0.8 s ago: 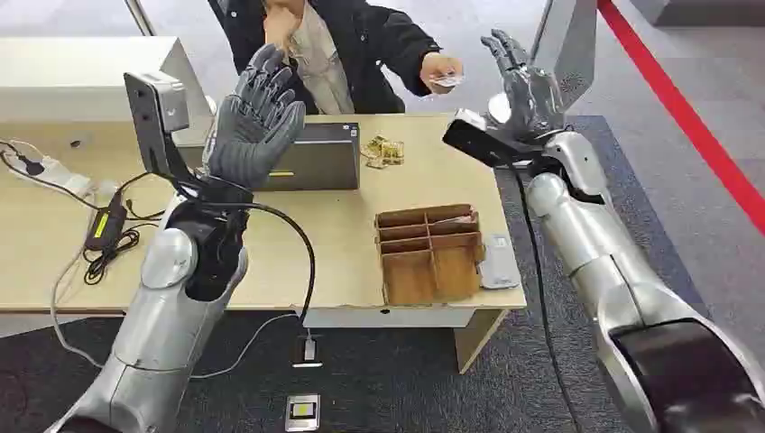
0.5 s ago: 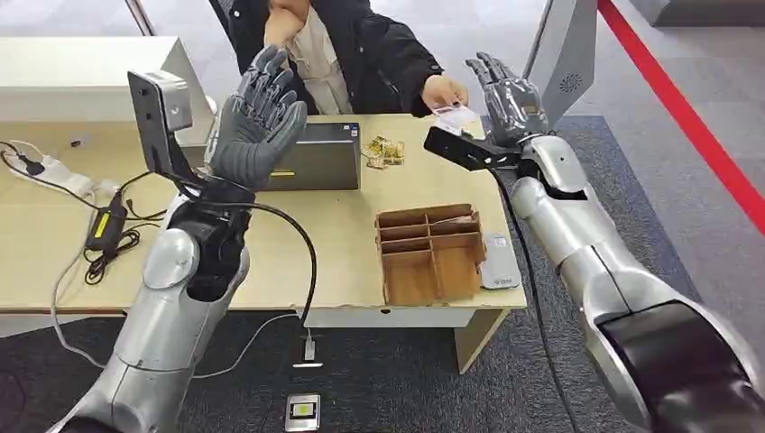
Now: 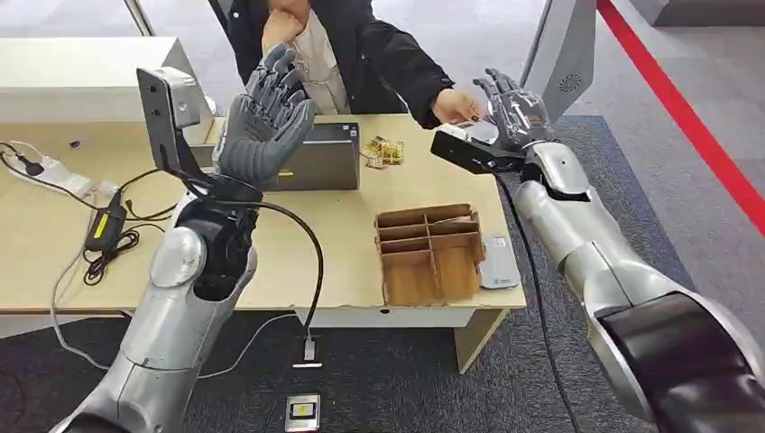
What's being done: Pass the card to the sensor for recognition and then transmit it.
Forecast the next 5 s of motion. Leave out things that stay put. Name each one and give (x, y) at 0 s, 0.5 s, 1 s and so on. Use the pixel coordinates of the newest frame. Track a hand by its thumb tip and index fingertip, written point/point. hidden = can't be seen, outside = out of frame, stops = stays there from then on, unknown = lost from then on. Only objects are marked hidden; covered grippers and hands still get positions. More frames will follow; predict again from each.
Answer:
white card: (480, 128) (478, 131) (475, 134) (493, 140) (541, 165) (546, 211) (522, 238) (505, 246) (497, 249) (493, 253) (488, 258)
left robot hand: (310, 103)/(287, 47) (322, 107)/(297, 51) (331, 110)/(306, 54) (327, 118)/(305, 63) (313, 135)/(290, 81) (309, 145)/(287, 90) (312, 150)/(291, 95) stops
right robot hand: (484, 122)/(475, 81) (482, 124)/(475, 104) (479, 126)/(472, 119) (497, 134)/(488, 127) (544, 161)/(535, 154) (548, 209)/(540, 202) (525, 237)/(516, 231) (510, 245)/(502, 240) (503, 250)/(495, 246) (497, 256)/(489, 253) (490, 263)/(483, 259)
human hand on the left: (299, 20)/(283, 12) (302, 25)/(292, 15) (307, 19)/(298, 10) (315, 7)/(302, 0) (319, 7)/(308, 0) (312, 9)/(302, 0) (304, 11)/(291, 1) stops
human hand on the right: (471, 116)/(482, 117) (459, 101)/(467, 105) (441, 102)/(447, 109) (426, 117)/(430, 126) stops

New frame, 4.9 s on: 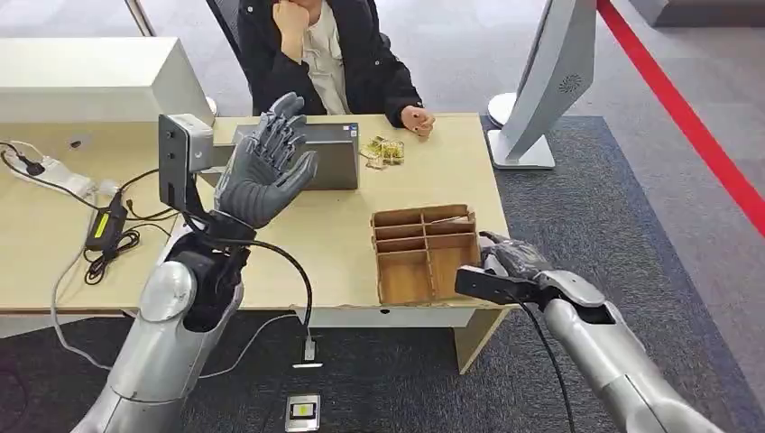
white card: (489, 257) (484, 260) (481, 259) (487, 250) (489, 250) (485, 251) (480, 254) (486, 248) (507, 202) (489, 123) (451, 105)
left robot hand: (314, 154)/(295, 94) (312, 153)/(293, 92) (310, 152)/(292, 91) (309, 153)/(291, 93) (308, 152)/(289, 93) (308, 153)/(288, 93) (308, 154)/(288, 94) (308, 155)/(289, 96) (308, 155)/(290, 95) (314, 147)/(296, 84) (331, 139)/(314, 75)
right robot hand: (491, 262)/(484, 258) (486, 267)/(478, 261) (483, 267)/(474, 261) (499, 257)/(491, 252) (506, 257)/(499, 251) (496, 261)/(489, 256) (483, 264)/(475, 261) (488, 255)/(480, 250) (515, 198)/(507, 190) (499, 118)/(490, 107) (459, 100)/(449, 89)
human hand on the right: (426, 116)/(430, 126) (426, 116)/(430, 126) (426, 116)/(430, 126) (426, 116)/(430, 126) (426, 116)/(430, 126) (426, 116)/(430, 126) (426, 116)/(430, 126) (426, 116)/(431, 126) (427, 115)/(433, 124) (434, 93)/(442, 108) (443, 76)/(452, 96)

